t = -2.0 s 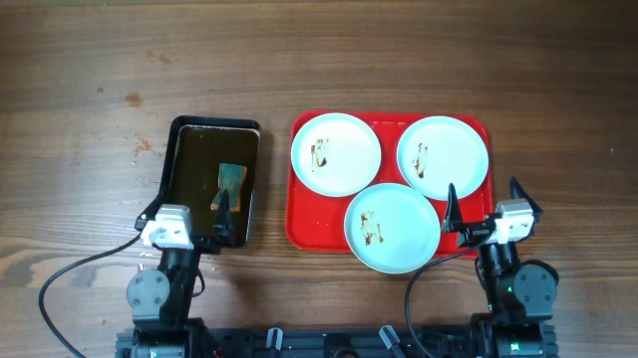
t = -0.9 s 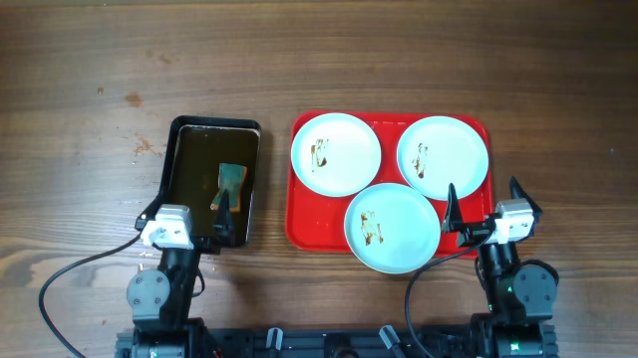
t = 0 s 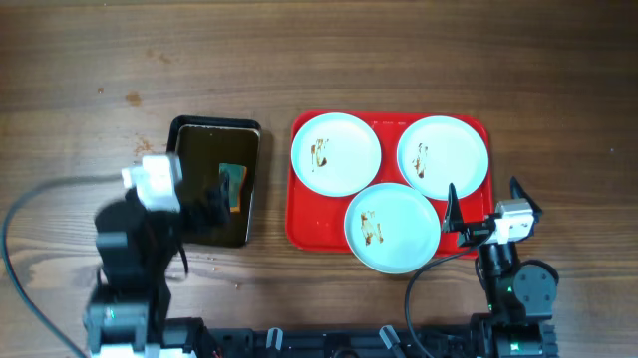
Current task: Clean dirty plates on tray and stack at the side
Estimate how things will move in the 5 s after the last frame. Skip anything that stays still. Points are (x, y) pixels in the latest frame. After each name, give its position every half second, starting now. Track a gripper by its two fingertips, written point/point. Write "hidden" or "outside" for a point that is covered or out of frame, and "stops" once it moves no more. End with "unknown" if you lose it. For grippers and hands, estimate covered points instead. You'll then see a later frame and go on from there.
green and orange sponge: (229, 187) (229, 187) (229, 187) (229, 187) (229, 187) (230, 187) (229, 189) (228, 191) (227, 195) stops
robot's left gripper: (171, 175)/(224, 175) (190, 163)/(236, 153) (216, 168)/(241, 167) (232, 178)/(233, 178) (202, 176)/(244, 169) (207, 199)/(249, 192) (206, 200)/(243, 193) (218, 204)/(237, 199) (217, 195)/(239, 189) (208, 201)/(244, 191) (210, 203)/(231, 198)

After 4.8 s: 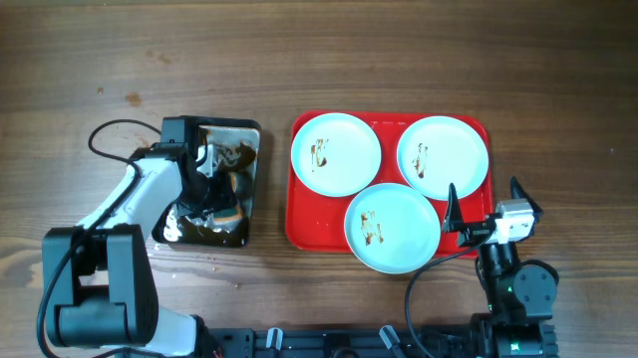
green and orange sponge: (225, 198) (227, 201) (229, 205) (231, 204) (231, 198) (219, 183) (216, 190) (210, 176) (224, 176) (228, 175) (244, 174)
robot's left gripper: (215, 208)/(234, 203) (213, 192)/(234, 189) (220, 203)/(234, 202) (228, 207)/(229, 207) (230, 200)/(231, 200) (213, 182)/(213, 182) (216, 193)/(216, 193) (209, 174)/(209, 174) (219, 182)/(219, 182) (224, 179)/(224, 179) (224, 179)/(224, 179)
robot's right gripper: (452, 185)/(508, 178) (452, 185)/(508, 178) (452, 185)/(508, 178) (452, 185)/(508, 178) (452, 185)/(508, 178) (452, 185)/(508, 178) (452, 185)/(508, 178) (439, 196)/(488, 181) (398, 238)/(429, 254) (407, 211)/(436, 238) (410, 217)/(431, 234)

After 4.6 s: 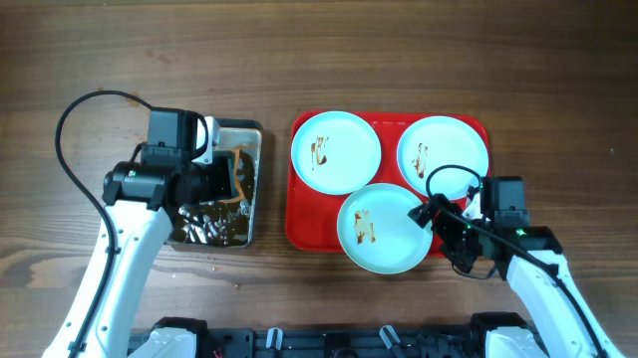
green and orange sponge: (228, 174) (248, 174) (268, 175) (288, 175) (332, 179) (377, 205) (380, 213) (373, 209) (371, 204) (376, 201) (382, 197)
light blue plate: (385, 229) (385, 225) (385, 221) (385, 217) (394, 208) (392, 213) (391, 215) (391, 215) (393, 217) (394, 222) (396, 226)
light blue plate: (336, 152) (336, 152) (336, 152) (336, 152) (336, 152) (337, 157) (338, 159) (330, 140) (325, 126) (327, 129) (328, 132)
light blue plate: (443, 158) (443, 158) (443, 157) (444, 157) (449, 145) (452, 149) (453, 152) (453, 152) (454, 153) (456, 156) (458, 159)
red tray: (389, 183) (389, 183) (389, 183) (389, 183) (389, 183) (390, 190) (391, 193) (391, 192) (391, 194) (391, 198) (391, 202)
robot's left gripper: (224, 179)/(224, 179) (224, 179)/(224, 179) (225, 179)/(226, 179) (285, 177)/(285, 177) (330, 184)/(330, 184) (372, 212)/(372, 212) (378, 220)/(378, 220) (354, 210)/(354, 210) (403, 201)/(403, 201) (363, 211)/(363, 211) (387, 200)/(387, 200)
robot's right gripper: (410, 213)/(439, 245) (408, 219)/(429, 237) (412, 243)/(412, 243) (416, 246)/(416, 247) (423, 240)/(423, 241) (417, 249)/(418, 249) (417, 249)/(418, 249) (416, 249)/(416, 249) (417, 251)/(417, 251) (420, 265)/(420, 266) (421, 266)/(421, 266)

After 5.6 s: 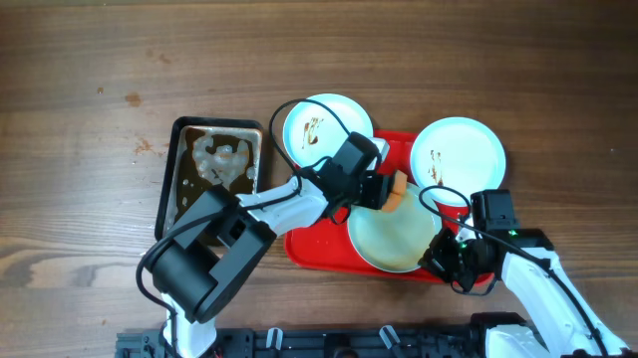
green and orange sponge: (392, 192) (372, 205) (368, 206) (375, 200) (364, 189) (326, 170) (289, 151) (266, 143) (252, 142) (239, 141) (229, 146)
light blue plate: (395, 226) (391, 226) (390, 227) (391, 227) (392, 225) (394, 220) (395, 215) (399, 208) (404, 199) (410, 190) (409, 177)
robot's left gripper: (384, 188)/(384, 188) (360, 206)/(360, 206) (381, 229)/(381, 229) (382, 189)/(382, 189) (376, 193)/(376, 193) (314, 153)/(315, 153) (271, 133)/(271, 133) (265, 143)/(265, 143) (265, 143)/(265, 143) (258, 141)/(258, 141) (222, 145)/(222, 145)
robot's right gripper: (421, 265)/(421, 266) (421, 264)/(421, 265) (423, 265)/(423, 265) (423, 265)/(423, 265) (423, 265)/(423, 265) (423, 264)/(423, 264) (430, 236)/(430, 236) (439, 283)/(440, 283) (444, 272)/(445, 272) (445, 236)/(446, 236) (457, 190)/(458, 190)

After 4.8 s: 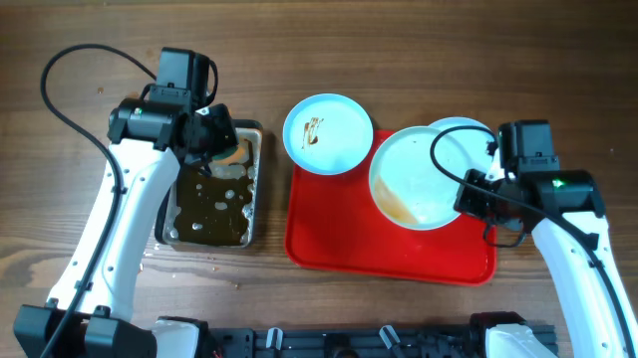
green and orange sponge: (228, 144) (230, 148) (230, 151) (232, 161) (234, 165) (236, 164) (236, 164) (236, 163) (236, 163) (236, 163) (227, 167)
light blue plate: (421, 177) (391, 176) (433, 189) (441, 176) (427, 157) (426, 136) (419, 132) (400, 140) (425, 131) (518, 143) (575, 169)
robot's left gripper: (219, 139)/(219, 139) (223, 146)/(223, 146) (222, 147)/(222, 147) (225, 164)/(225, 164) stops
robot's right gripper: (465, 202)/(465, 202) (426, 194)/(427, 194) (481, 209)/(481, 209) (484, 190)/(485, 190) (487, 163)/(488, 163) (465, 141)/(466, 141) (454, 83)/(454, 83) (427, 89)/(428, 89) (438, 117)/(438, 118) (617, 172)/(617, 172) (583, 181)/(594, 201)

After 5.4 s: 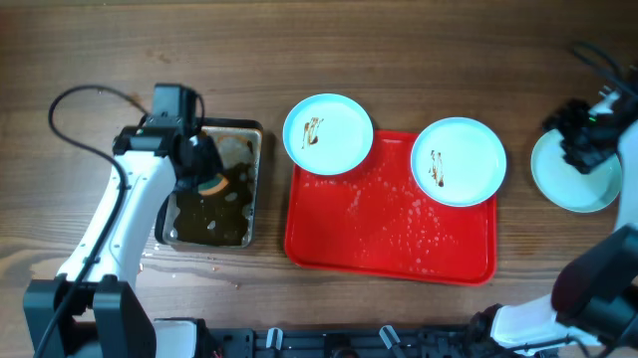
green and orange sponge: (210, 174) (213, 187) (215, 189) (216, 189) (216, 185) (219, 180) (227, 183) (227, 162) (273, 154) (354, 175) (370, 194)
light blue plate: (458, 162) (458, 162) (450, 134) (441, 131) (426, 154) (405, 199) (403, 196) (402, 196) (401, 196) (393, 199) (382, 204)
robot's left gripper: (203, 172)/(203, 172) (206, 184)/(206, 184) (209, 186)/(209, 186) (209, 187)/(209, 187) (209, 183)/(209, 183) (215, 172)/(216, 172) (224, 188)/(224, 188) (203, 148)/(203, 148) (253, 146)/(253, 146) (367, 183)/(367, 183) (368, 194)/(368, 194)
robot's right gripper: (536, 125)/(560, 152) (500, 129)/(531, 154) (487, 149)/(494, 155) (476, 153)/(476, 153) (462, 175)/(462, 175) (446, 220)/(446, 220) (442, 217)/(443, 217) (442, 216)/(442, 216) (440, 216)/(441, 216) (440, 216)/(441, 216) (412, 219)/(412, 219)

